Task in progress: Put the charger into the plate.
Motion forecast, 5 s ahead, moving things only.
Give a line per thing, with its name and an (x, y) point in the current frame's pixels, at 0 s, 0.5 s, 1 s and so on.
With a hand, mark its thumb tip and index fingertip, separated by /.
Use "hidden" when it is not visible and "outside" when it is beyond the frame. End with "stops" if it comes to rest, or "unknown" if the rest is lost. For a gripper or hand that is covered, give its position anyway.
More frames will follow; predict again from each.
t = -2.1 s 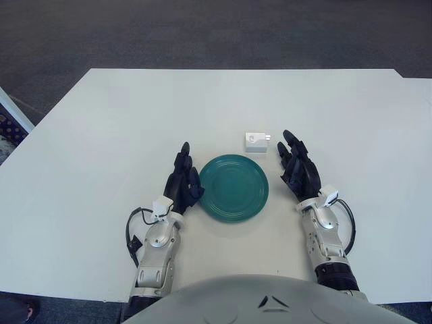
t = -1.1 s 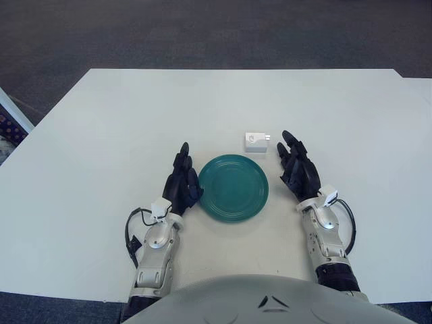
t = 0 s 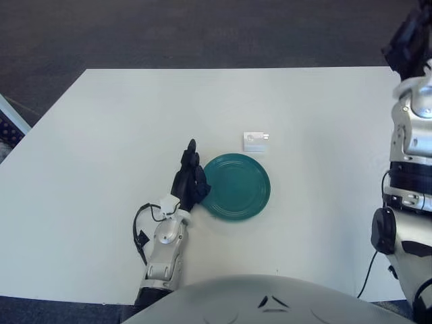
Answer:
left robot hand: (199, 167)/(193, 140) (198, 166)/(192, 139) (193, 166)/(188, 140) (193, 166)/(187, 139) (194, 165)/(188, 139) (195, 165)/(189, 139) (196, 164)/(189, 139) (195, 163)/(188, 139) (192, 164)/(186, 141) (189, 165)/(185, 140) (187, 163)/(186, 136)
right robot hand: (398, 39)/(424, 1) (287, 57)/(293, 11) (257, 99)/(257, 62) (261, 112)/(259, 80) (256, 117)/(253, 85) (253, 135)/(248, 105) (252, 145)/(244, 117) (251, 150)/(245, 124) (250, 152)/(246, 126) stops

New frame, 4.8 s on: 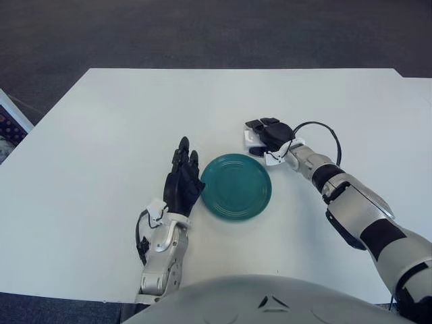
white charger: (256, 140) (255, 140) (258, 140) (262, 138) (267, 121) (249, 102) (237, 127) (230, 164) (228, 178) (230, 186) (232, 192)
left robot hand: (187, 164)/(185, 138) (188, 163)/(187, 134) (183, 162)/(185, 132) (182, 161)/(185, 131) (182, 162)/(184, 133) (184, 161)/(183, 132) (183, 164)/(179, 136) (181, 168)/(175, 141) (179, 170)/(173, 142) (180, 172)/(175, 143) (182, 175)/(179, 146)
right robot hand: (250, 151)/(247, 126) (252, 153)/(248, 127) (256, 153)/(250, 128) (261, 151)/(256, 125) (262, 134)/(261, 107) (245, 119)/(241, 85) (240, 144)/(227, 110) (239, 178)/(216, 148) (239, 191)/(213, 163) (241, 198)/(215, 170) (243, 206)/(217, 177)

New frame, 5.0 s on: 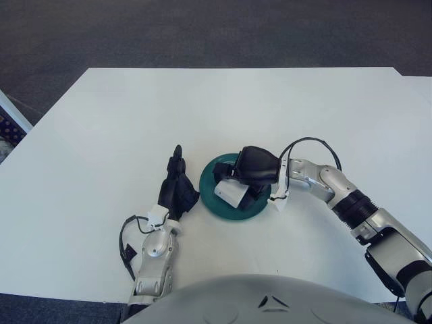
white charger: (232, 192) (235, 200) (236, 199) (233, 194) stops
left robot hand: (182, 175)/(179, 146) (182, 177)/(179, 147) (184, 177)/(180, 148) (183, 179)/(180, 148) (183, 181)/(180, 148) (183, 182)/(182, 148) (182, 182)/(180, 147) (173, 182)/(171, 148) (169, 185)/(166, 152) (166, 188)/(164, 154) (165, 190)/(163, 156)
right robot hand: (243, 206)/(217, 177) (248, 213)/(219, 188) (247, 213)/(220, 185) (246, 207)/(212, 176) (240, 199)/(205, 164) (236, 181)/(204, 141) (259, 108)/(244, 75) (288, 142)/(277, 117) (283, 149)/(270, 126) (279, 153)/(265, 129) (276, 157)/(263, 130)

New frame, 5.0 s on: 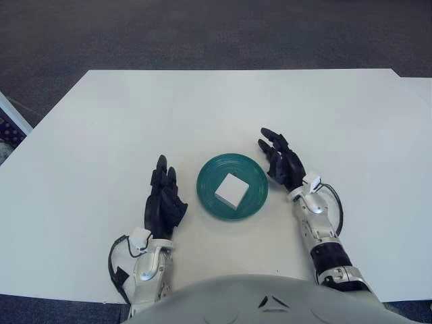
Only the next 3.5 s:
left robot hand: (165, 190)/(163, 156) (161, 193)/(159, 158) (159, 195)/(156, 160) (160, 189)/(159, 156) (163, 179)/(164, 148) (164, 173)/(167, 145) (166, 176)/(170, 147) (167, 178)/(171, 148)
right robot hand: (276, 157)/(263, 130) (284, 150)/(280, 124) (288, 147)/(290, 119) (287, 154)/(291, 123) (286, 168)/(288, 130) (291, 190)/(292, 151) (296, 191)/(295, 154) (297, 187)/(296, 151)

